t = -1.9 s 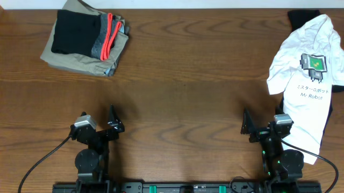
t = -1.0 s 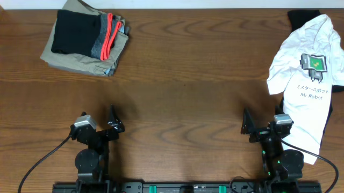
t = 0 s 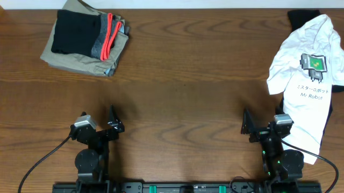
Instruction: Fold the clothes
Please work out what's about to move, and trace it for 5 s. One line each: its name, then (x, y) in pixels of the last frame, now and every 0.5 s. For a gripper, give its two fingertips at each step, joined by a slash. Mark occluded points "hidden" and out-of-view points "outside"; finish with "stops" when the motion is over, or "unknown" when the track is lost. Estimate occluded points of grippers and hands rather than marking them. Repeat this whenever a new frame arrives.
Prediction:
white printed T-shirt: (306, 81) (306, 81) (306, 81) (306, 81) (306, 81) (306, 81) (306, 81) (306, 81) (306, 81) (306, 82) (297, 83)
robot's left gripper: (86, 112)/(112, 106) (86, 112)/(112, 106) (88, 112)/(114, 106) (92, 110)/(118, 105) (97, 84)/(124, 80) (106, 59)/(133, 57) (127, 63)/(151, 65) (134, 68)/(156, 69) stops
robot's right gripper: (246, 108)/(274, 106) (246, 108)/(274, 106) (246, 108)/(275, 105) (245, 105)/(275, 101) (249, 77)/(281, 72) (245, 37)/(275, 33) (270, 34)/(296, 34) (264, 67)/(284, 70) (272, 72)/(281, 73) (276, 75)/(276, 75) (233, 60)/(233, 60)

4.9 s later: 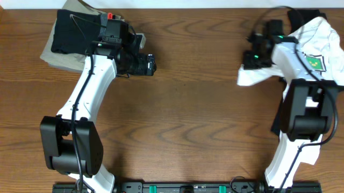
white printed T-shirt: (303, 83) (271, 86) (239, 89) (232, 90) (232, 90) (232, 90) (228, 90) (224, 90) (214, 90) (197, 88) (202, 82)
robot's left gripper: (135, 66)/(156, 68) (123, 65)/(145, 65) (102, 71)/(124, 67) (104, 77)/(126, 75) (127, 81)/(147, 86) (136, 83)/(150, 88) (143, 88)/(143, 89) (126, 62)/(127, 62) (98, 57)/(99, 56) (91, 60)/(91, 60) (96, 67)/(96, 67)
robot's right gripper: (244, 64)/(244, 64) (187, 58)/(187, 58) (147, 52)/(147, 52) (151, 66)/(172, 53) (190, 57)/(211, 50) (202, 57)/(220, 52) (207, 65)/(221, 61) (209, 82)/(223, 78) (211, 104)/(224, 100) (219, 116)/(219, 116) (222, 98)/(222, 98)

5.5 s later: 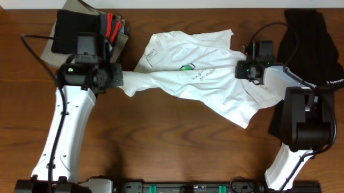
white printed T-shirt: (206, 76) (206, 76) (206, 76) (206, 76) (206, 76) (204, 77) (202, 78) (197, 83) (190, 91) (184, 99) (184, 99)
robot's left gripper: (112, 75)/(113, 75) (123, 76)/(123, 76) (122, 74)/(122, 74) (123, 72)/(124, 72) (123, 72)/(124, 72) (123, 72)/(124, 72) (109, 71)/(110, 71) (90, 74)/(91, 74) (96, 74)/(97, 74) (108, 74)/(109, 74) (108, 72)/(109, 71)
robot's right gripper: (241, 70)/(241, 70) (239, 65)/(250, 67) (234, 86)/(244, 86) (234, 120)/(243, 121) (239, 127)/(250, 130) (246, 129)/(246, 129) (267, 111)/(267, 111) (278, 106)/(278, 106) (258, 90)/(258, 90) (244, 82)/(245, 82) (245, 103)/(256, 104)

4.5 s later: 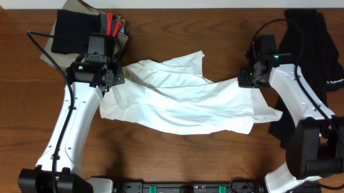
white printed T-shirt: (184, 99) (184, 99) (184, 99) (184, 99) (184, 99) (187, 94) (200, 79) (215, 67) (214, 91) (214, 115) (210, 89)
robot's left gripper: (108, 74)/(109, 74) (108, 72)/(109, 71) (108, 72)/(109, 71) (108, 72)/(109, 71) (108, 71)/(109, 71) (108, 67)/(108, 66) (93, 45)/(94, 45) (56, 37)/(57, 36) (14, 84)/(15, 84) (65, 41)/(66, 40) (104, 16)/(105, 16)
robot's right gripper: (244, 82)/(245, 82) (245, 103)/(256, 104) (241, 115)/(254, 118) (248, 115)/(256, 117) (248, 107)/(248, 107) (258, 78)/(258, 78) (287, 56)/(287, 56) (338, 30)/(338, 30) outside outside (310, 36)/(310, 36)

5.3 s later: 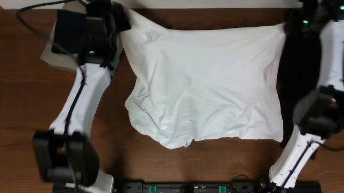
robot's left gripper: (113, 3)/(114, 3) (128, 8)/(128, 8) (130, 13)/(130, 13) outside (158, 9)/(158, 9) (166, 0)/(166, 0) (163, 7)/(186, 15) (131, 30)/(156, 36) (122, 54)/(142, 57) (126, 68)/(134, 68) (133, 73)/(139, 73)
robot's right gripper: (283, 25)/(283, 25) (263, 19)/(263, 19) (268, 26)/(268, 26) (271, 26)/(271, 26) (271, 26)/(271, 26) (271, 27)/(271, 27) (271, 28)/(271, 28) (268, 30)/(272, 31) (267, 35)/(271, 36) stops

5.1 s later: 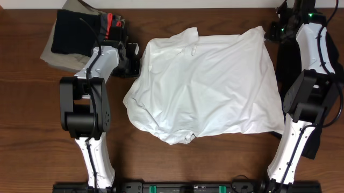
robot's left gripper: (133, 74)/(140, 74) (130, 76)/(137, 76) (135, 75)/(141, 74) (139, 74)/(145, 73) (131, 73)/(131, 73) (110, 72)/(131, 68) (98, 57)/(124, 52) (112, 94)/(141, 92) (145, 130)/(166, 135) (164, 139)/(182, 146) (163, 136)/(179, 140)
robot's right gripper: (266, 36)/(271, 37) (266, 36)/(271, 37) (266, 37)/(271, 38) (266, 37)/(271, 38) (265, 37)/(271, 38) (264, 39)/(271, 40) (273, 39)/(284, 41) (259, 65)/(272, 67) (252, 105)/(265, 108) (244, 108)/(256, 112) (244, 106)/(255, 110)

